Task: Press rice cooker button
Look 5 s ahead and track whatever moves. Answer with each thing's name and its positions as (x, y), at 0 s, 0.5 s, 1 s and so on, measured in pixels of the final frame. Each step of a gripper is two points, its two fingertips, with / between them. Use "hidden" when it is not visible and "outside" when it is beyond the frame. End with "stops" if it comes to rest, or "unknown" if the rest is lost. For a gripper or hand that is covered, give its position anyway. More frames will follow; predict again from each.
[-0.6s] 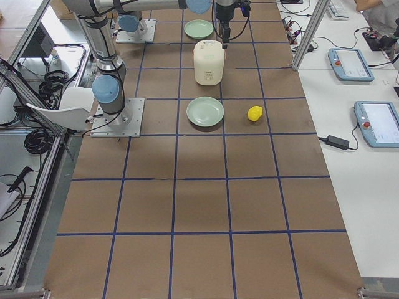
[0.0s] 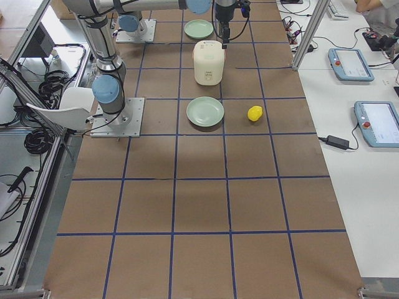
black robot gripper: (224, 49)/(224, 47) (224, 49)/(224, 48) (223, 49)/(223, 48) (219, 50)/(219, 48) (215, 48)/(215, 47) (213, 45)/(213, 44) (212, 45)/(212, 44) (211, 49)/(211, 47) (211, 52)/(211, 51) stops

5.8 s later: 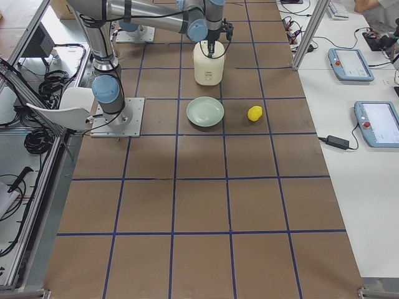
cream rice cooker: (209, 63) (209, 63) (209, 62) (209, 60) (209, 58) (209, 55) stops
black robot gripper: (210, 57)/(210, 56) (209, 58)/(209, 57) (214, 52)/(214, 51) (221, 45)/(221, 44) (220, 46)/(220, 44) stops

